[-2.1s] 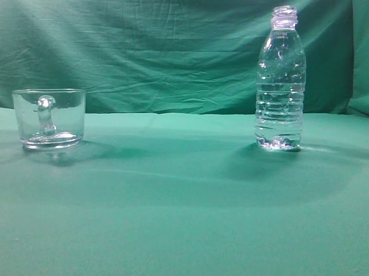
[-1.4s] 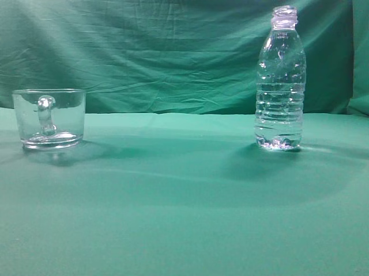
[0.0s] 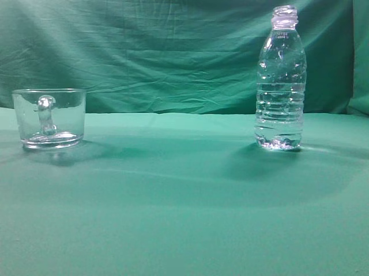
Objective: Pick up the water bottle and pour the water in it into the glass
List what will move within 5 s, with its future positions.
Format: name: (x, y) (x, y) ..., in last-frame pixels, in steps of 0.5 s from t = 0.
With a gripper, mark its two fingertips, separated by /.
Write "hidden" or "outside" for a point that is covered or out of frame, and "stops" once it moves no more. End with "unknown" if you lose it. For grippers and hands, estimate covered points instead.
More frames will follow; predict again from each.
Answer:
clear plastic water bottle: (281, 82) (281, 82) (281, 82) (279, 82) (259, 79) (212, 68) (166, 57) (130, 58) (119, 69) (120, 62) (121, 58)
robot's right gripper: outside (294, 109)/(332, 102) (254, 117)/(286, 111) (239, 112)/(261, 107) (240, 113)/(252, 109) (234, 73)/(247, 65) (190, 55)/(198, 42) (162, 73)/(166, 59) (161, 63)/(163, 48) (163, 48)/(161, 33) (165, 35)/(161, 20)

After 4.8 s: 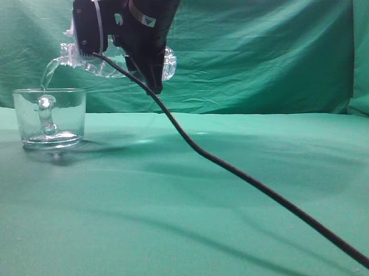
clear plastic water bottle: (121, 59) (122, 57) (123, 56) (144, 35) (172, 9) (244, 0) (287, 41) (284, 77) (284, 80) stops
robot's right gripper: (164, 39)/(160, 24) (165, 34)/(161, 19) (165, 34)/(161, 19) (166, 63)/(170, 49) (193, 16)/(207, 7) (243, 37)/(256, 32) (259, 98)/(270, 91) (249, 115)/(258, 109) (245, 120)/(268, 108) (267, 56)/(298, 43) outside

